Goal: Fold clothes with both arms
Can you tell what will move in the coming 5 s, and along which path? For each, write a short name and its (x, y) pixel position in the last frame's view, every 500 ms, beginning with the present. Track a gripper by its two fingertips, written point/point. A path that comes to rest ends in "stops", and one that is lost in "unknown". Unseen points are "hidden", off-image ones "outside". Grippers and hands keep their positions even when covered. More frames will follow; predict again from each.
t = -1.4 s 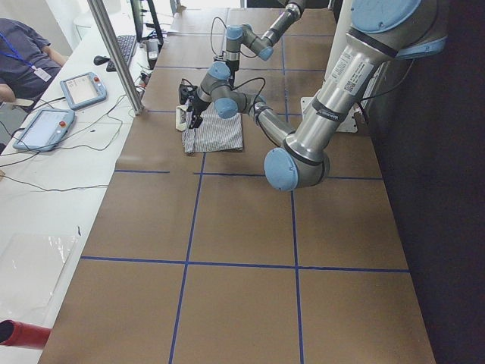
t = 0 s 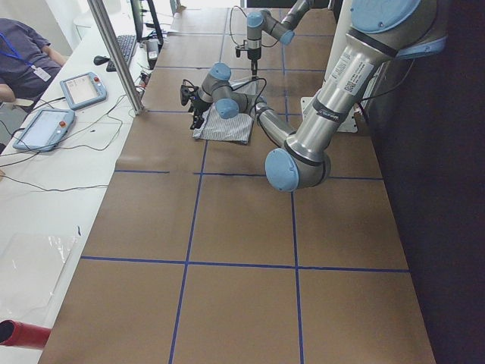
striped shirt: (226, 115) (234, 110) (242, 105) (250, 100) (251, 98) (252, 98) (252, 98) (252, 98) (247, 102) (242, 108) (235, 114)
robot's left gripper: (192, 130)/(191, 114) (198, 128)/(196, 113) (212, 125)/(210, 109) (260, 124)/(253, 111) (269, 130)/(260, 119) (266, 135)/(256, 125) (265, 133)/(256, 124) (264, 132)/(258, 125) (259, 127)/(258, 127) (235, 129)/(234, 129) (199, 129)/(199, 129)
robot's right gripper: (263, 80)/(263, 80) (290, 78)/(290, 78) (294, 77)/(293, 75) (274, 73)/(273, 67) (264, 69)/(264, 64) (263, 69)/(263, 64) (263, 69)/(263, 64) stops

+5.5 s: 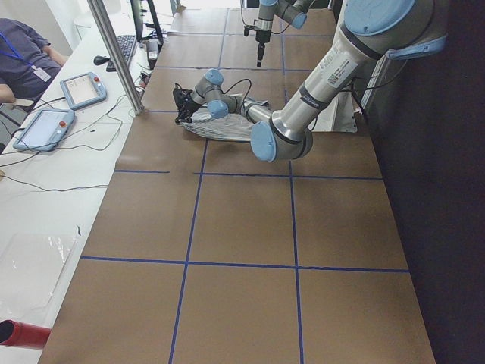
robot's left gripper: (177, 123)/(177, 123) (174, 127)/(173, 119) (178, 129)/(177, 114) (188, 135)/(191, 120) (194, 128)/(197, 113) stops
robot's right gripper: (259, 68)/(260, 62) (258, 69)/(259, 63) (254, 76)/(254, 70) (254, 89)/(253, 80) (264, 101)/(259, 90) (266, 107)/(261, 98) (265, 107)/(262, 103) (264, 106)/(263, 104) (262, 104)/(262, 104) (259, 97)/(259, 97) (263, 92)/(263, 92)

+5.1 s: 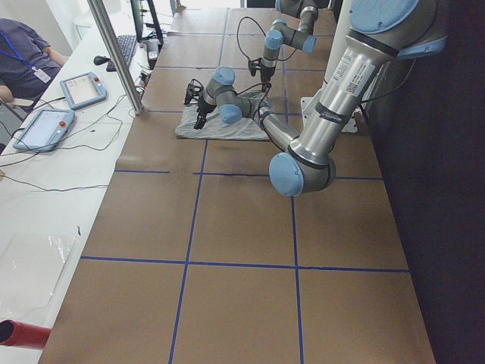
robot's left gripper: (196, 129)/(199, 114) (196, 128)/(199, 113) (196, 128)/(199, 113) (195, 128)/(198, 113) (195, 128)/(198, 113) (195, 128)/(198, 113) (195, 126)/(198, 111) (195, 126)/(198, 110) (195, 125)/(198, 109) (197, 119)/(199, 103) (201, 113)/(202, 97)
robot's right gripper: (264, 92)/(264, 92) (265, 92)/(264, 90) (254, 91)/(251, 82) (232, 97)/(229, 85) (229, 103)/(226, 92) (228, 102)/(225, 90) (226, 96)/(223, 85) (220, 82)/(217, 71) (208, 84)/(206, 73) (199, 91)/(197, 80) (202, 98)/(201, 87)

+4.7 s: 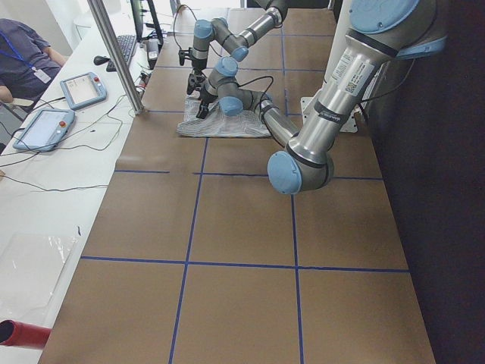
robot's left gripper: (199, 117)/(200, 101) (202, 110)/(203, 92) (204, 104)/(204, 87) (204, 103)/(205, 85) (204, 102)/(205, 85) (211, 105)/(210, 87) (230, 118)/(223, 102) (256, 132)/(245, 120) (268, 136)/(256, 124) (273, 138)/(262, 127) (272, 139)/(262, 129)
robot's right gripper: (199, 93)/(198, 82) (204, 100)/(202, 89) (205, 101)/(203, 90) (204, 99)/(201, 87) (199, 91)/(196, 80) (196, 86)/(193, 75) (218, 81)/(217, 72) (232, 81)/(233, 74) stops

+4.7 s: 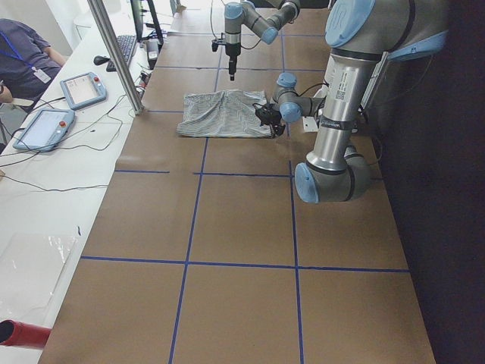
robot's left gripper: (273, 138)/(263, 128) (272, 139)/(262, 129) (270, 138)/(262, 130) (270, 138)/(263, 131) (268, 136)/(264, 132) (266, 131)/(266, 131) (266, 128)/(266, 128) stops
robot's right gripper: (233, 82)/(235, 74) (233, 82)/(235, 74) (234, 82)/(235, 74) (234, 83)/(236, 75) (234, 83)/(236, 75) (235, 82)/(236, 74) (239, 84)/(244, 77) (248, 94)/(258, 89) (255, 101)/(268, 97) (257, 104)/(270, 100) (258, 106)/(271, 101)

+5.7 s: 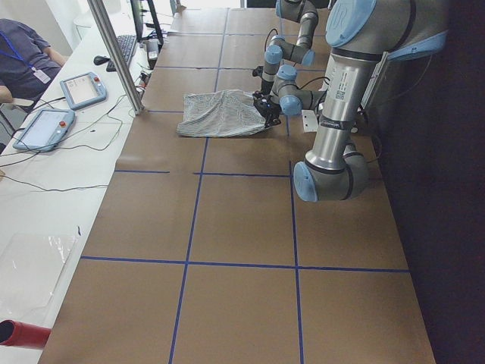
robot's left gripper: (266, 127)/(266, 127) (266, 128)/(266, 128) (266, 129)/(266, 128) (266, 128)/(266, 128) (266, 128)/(266, 127) (266, 128)/(266, 127) (267, 122)/(267, 122) (276, 115)/(276, 114) (287, 110)/(287, 110) (269, 108)/(269, 108) (235, 115)/(235, 115)
robot's right gripper: (260, 107)/(272, 102) (261, 107)/(272, 102) (261, 106)/(270, 102) (263, 106)/(266, 104) (262, 106)/(264, 105) (262, 105)/(262, 105) (262, 104)/(263, 104) (273, 100)/(274, 99) (279, 96)/(280, 96) (256, 91)/(257, 91) (232, 98)/(232, 98)

